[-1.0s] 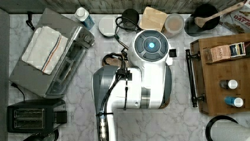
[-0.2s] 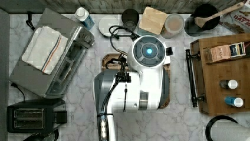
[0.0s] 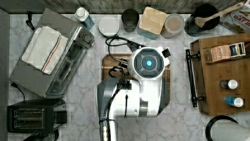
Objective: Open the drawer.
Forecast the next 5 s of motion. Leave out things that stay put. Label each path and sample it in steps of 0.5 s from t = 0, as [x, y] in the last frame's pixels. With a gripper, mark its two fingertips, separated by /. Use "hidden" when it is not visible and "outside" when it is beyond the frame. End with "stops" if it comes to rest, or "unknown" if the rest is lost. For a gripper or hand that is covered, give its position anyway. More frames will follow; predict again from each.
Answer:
white robot gripper: [136, 74]/[151, 69] [141, 88]/[153, 79] [152, 99]/[162, 86] [174, 102]/[184, 90] [190, 104]/[200, 92] [189, 97]/[197, 84] [191, 93]/[198, 80] [190, 95]/[198, 82] [190, 96]/[198, 83] [192, 100]/[201, 88] [194, 103]/[204, 92]

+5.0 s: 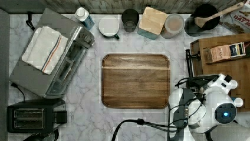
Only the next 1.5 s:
white robot gripper: [194, 103]/[204, 92] [189, 104]/[200, 93] [185, 104]/[196, 94] [181, 104]/[192, 95]

